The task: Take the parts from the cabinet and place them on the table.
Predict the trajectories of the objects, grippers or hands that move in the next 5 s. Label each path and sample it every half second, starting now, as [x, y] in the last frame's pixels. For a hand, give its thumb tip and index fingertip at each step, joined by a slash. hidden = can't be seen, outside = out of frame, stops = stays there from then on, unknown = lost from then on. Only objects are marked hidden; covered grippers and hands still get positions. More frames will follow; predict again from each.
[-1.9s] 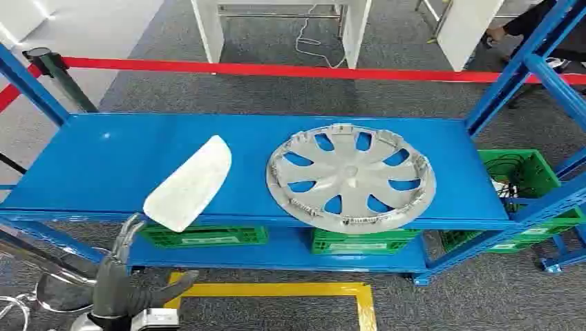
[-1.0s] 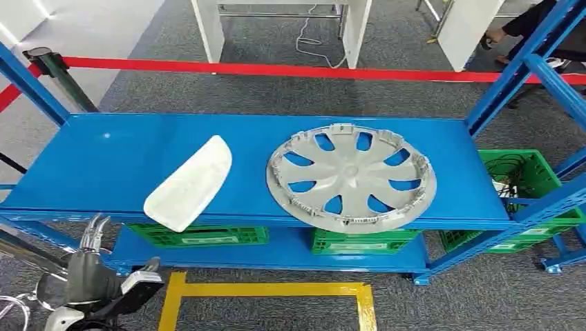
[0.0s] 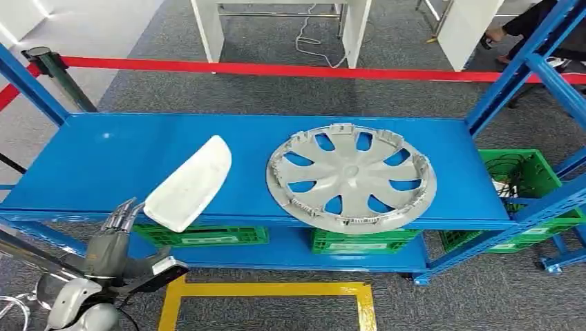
white curved plastic cover: [190, 187] [190, 187] [190, 187] [181, 184] [168, 184] [155, 184] [140, 177] [125, 165] [115, 159] [104, 154] [95, 154]
left robot hand: [168, 248]/[144, 204] [178, 245]/[164, 202] [183, 238]/[181, 200] [182, 229]/[180, 212] [178, 224]/[175, 214] [173, 222]/[170, 211] [164, 216]/[160, 207] [153, 209]/[147, 201] [145, 208]/[137, 199] [137, 206]/[126, 197] [130, 205]/[118, 197]

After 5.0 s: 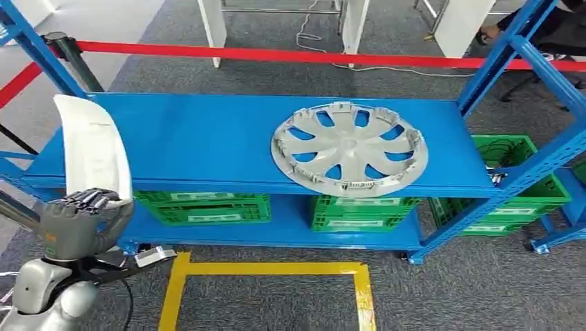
white curved plastic cover: [95, 154] [44, 173] [28, 176] [21, 180] [27, 177] [47, 175] [58, 173] [69, 171] [75, 164] [79, 162] [83, 162]
left robot hand: [130, 205]/[118, 197] [86, 224]/[67, 219] [71, 224]/[50, 220] [66, 226]/[42, 221] [70, 224]/[46, 219] [86, 221]/[61, 217] [94, 220]/[70, 215] [103, 219]/[79, 213] [106, 213]/[83, 207] [111, 211]/[87, 205] [115, 212]/[91, 206]

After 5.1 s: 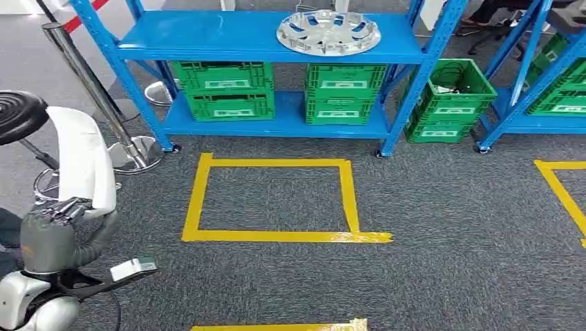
white curved plastic cover: [84, 162] [86, 161] [88, 160] [85, 160] [84, 159] [84, 160] [83, 160] [78, 162] [75, 163] [70, 164] [62, 165]
left robot hand: [115, 212]/[92, 206] [117, 211]/[93, 205] [118, 210]/[95, 203] [116, 210]/[93, 204] [114, 209]/[92, 203] [115, 211]/[92, 204] [112, 209]/[90, 203] [109, 211]/[86, 205] [105, 211]/[82, 204] [99, 212]/[72, 205] [92, 213]/[64, 207]

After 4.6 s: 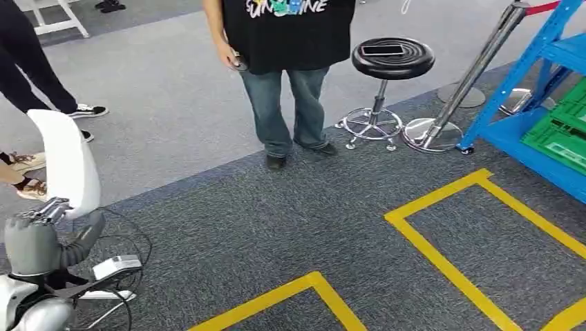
white curved plastic cover: [70, 165] [60, 165] [50, 165] [42, 165] [41, 163] [42, 161] [54, 160] [58, 158] [59, 158] [58, 159] [62, 155]
left robot hand: [98, 212]/[70, 206] [90, 213]/[62, 207] [83, 214]/[55, 208] [77, 214]/[49, 209] [77, 211]/[51, 206] [79, 210]/[55, 204] [91, 205]/[68, 200] [93, 205]/[71, 200] [93, 204]/[71, 199] [91, 206]/[70, 200] [95, 202]/[74, 196]

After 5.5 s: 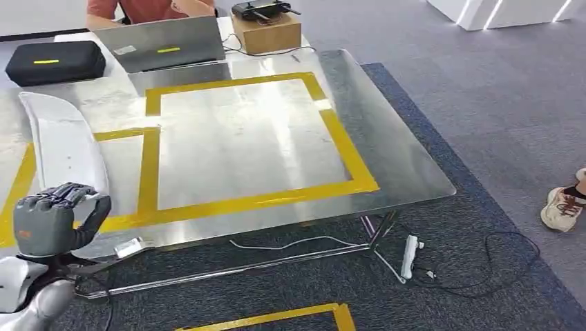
white curved plastic cover: [68, 149] [62, 153] [61, 147] [72, 154] [83, 160] [93, 163] [92, 166] [88, 167] [97, 156] [119, 139] [130, 122]
left robot hand: [105, 198]/[95, 191] [101, 193]/[99, 184] [98, 182]/[97, 171] [104, 183]/[106, 169] [113, 185]/[115, 164] [136, 190]/[125, 149] [141, 181]/[123, 144] [142, 178]/[121, 141] [135, 180]/[114, 141] [133, 182]/[111, 142] [125, 193]/[101, 153]

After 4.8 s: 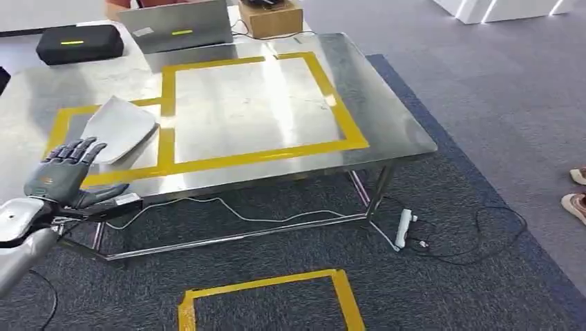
white curved plastic cover: [117, 132] [149, 108] [152, 93] [179, 78] [175, 69] [197, 52] [193, 38] [196, 29] [197, 24] [197, 21] [236, 19]
left robot hand: [127, 186]/[105, 144] [121, 204]/[95, 165] [128, 263]/[100, 236] [152, 312]/[125, 300] outside outside outside outside outside outside outside

